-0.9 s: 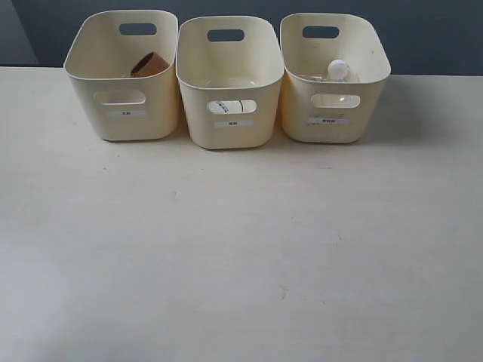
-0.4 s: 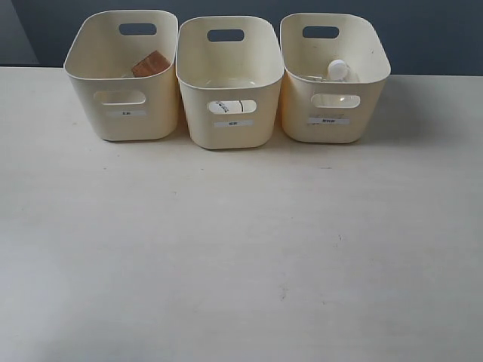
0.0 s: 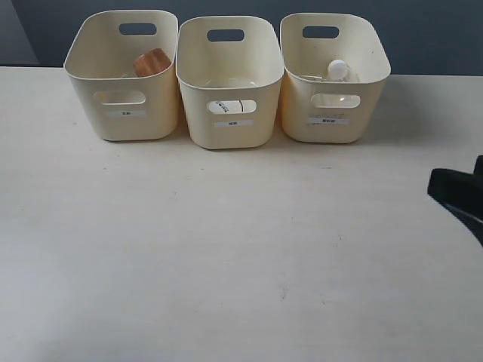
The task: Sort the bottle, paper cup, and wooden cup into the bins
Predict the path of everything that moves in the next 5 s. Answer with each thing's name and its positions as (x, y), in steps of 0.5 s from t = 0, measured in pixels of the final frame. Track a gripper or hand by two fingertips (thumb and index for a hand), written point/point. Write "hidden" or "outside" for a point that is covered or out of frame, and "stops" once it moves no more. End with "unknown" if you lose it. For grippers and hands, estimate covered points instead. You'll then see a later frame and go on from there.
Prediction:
robot's right gripper: (435, 179)/(480, 163) (389, 261)/(427, 235) (378, 276)/(414, 244) (391, 266)/(428, 230) (464, 232)/outside outside outside outside outside stops

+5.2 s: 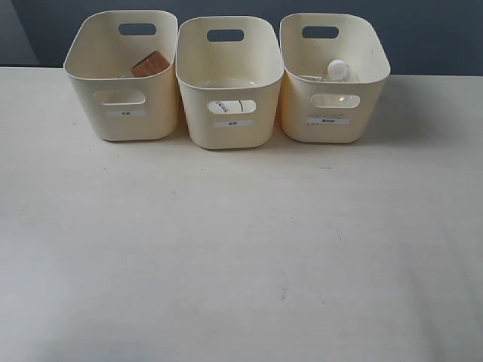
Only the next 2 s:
human hand: outside outside outside (81, 51)/(115, 23) (136, 77)/(168, 49)

